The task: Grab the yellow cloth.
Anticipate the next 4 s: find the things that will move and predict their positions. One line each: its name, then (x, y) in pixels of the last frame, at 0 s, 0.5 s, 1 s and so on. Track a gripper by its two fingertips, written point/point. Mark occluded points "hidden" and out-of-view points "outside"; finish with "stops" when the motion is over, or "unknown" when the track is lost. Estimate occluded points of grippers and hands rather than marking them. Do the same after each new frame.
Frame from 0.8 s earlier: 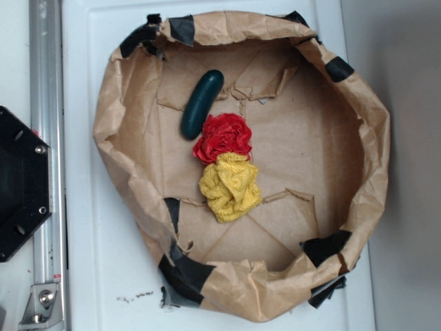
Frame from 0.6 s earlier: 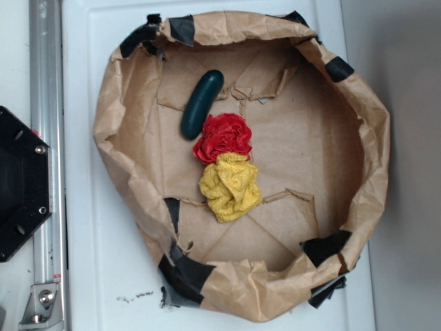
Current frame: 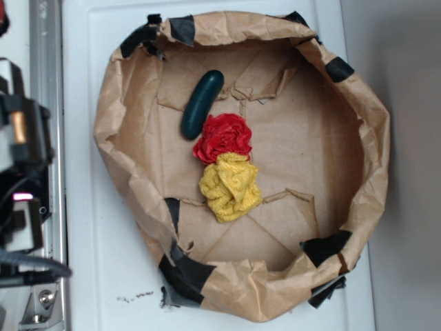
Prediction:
yellow cloth: (230, 187) (230, 187) (230, 187) (230, 187) (230, 187) (237, 189) (247, 196) hidden (248, 139)
red crumpled paper: (223, 139) (223, 139) (223, 139) (223, 139) (223, 139) (231, 135) (239, 132) (298, 145) (309, 148)
gripper: outside outside outside (176, 122)/(203, 224) (213, 140)/(242, 217) (226, 157)/(251, 222) (240, 168)/(260, 229) (273, 175)/(279, 213) (269, 139)/(274, 168)

